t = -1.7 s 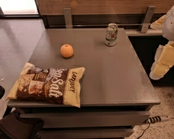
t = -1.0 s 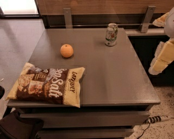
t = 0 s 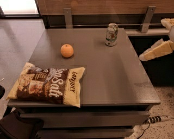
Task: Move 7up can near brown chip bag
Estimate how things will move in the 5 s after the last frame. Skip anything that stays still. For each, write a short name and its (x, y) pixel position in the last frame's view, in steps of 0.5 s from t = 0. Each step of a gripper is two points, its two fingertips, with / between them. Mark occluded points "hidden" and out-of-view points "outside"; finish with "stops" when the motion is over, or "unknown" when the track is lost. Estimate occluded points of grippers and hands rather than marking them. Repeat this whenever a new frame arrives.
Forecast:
robot gripper with yellow fingers: (141, 58)/(161, 21) (136, 42)/(164, 11) (132, 36)/(161, 8) (128, 34)/(156, 9) (124, 32)/(150, 10) (118, 33)/(142, 15) (112, 34)/(133, 19) (107, 35)/(128, 20) (106, 35)/(126, 20) (104, 35)/(124, 21) (102, 37)/(122, 23)

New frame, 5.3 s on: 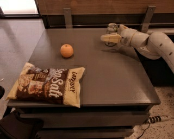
7up can: (111, 35) (111, 35) (110, 35) (109, 35) (108, 35) (111, 34) (115, 33) (118, 32) (119, 35) (119, 40) (117, 48)
robot gripper with yellow fingers: (101, 38)/(121, 25) (102, 35)/(116, 27) (103, 33)/(111, 28) (103, 32)/(109, 28) (103, 32)/(109, 28) (105, 31)/(112, 27) (108, 30)/(116, 26) (111, 30)/(118, 25) (111, 33)/(119, 28) (111, 39)/(119, 32) (108, 46)/(117, 39)

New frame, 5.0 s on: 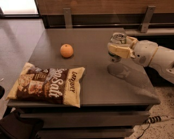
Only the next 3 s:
7up can: (117, 48) (111, 53) (107, 59) (104, 65) (100, 72) (100, 72) (99, 72)
robot gripper with yellow fingers: (108, 46)/(117, 39) (103, 52)/(112, 43) (99, 58)/(108, 49) (96, 66)/(104, 56) (92, 73)/(100, 62) (91, 74)/(99, 63) (90, 74)/(98, 62)

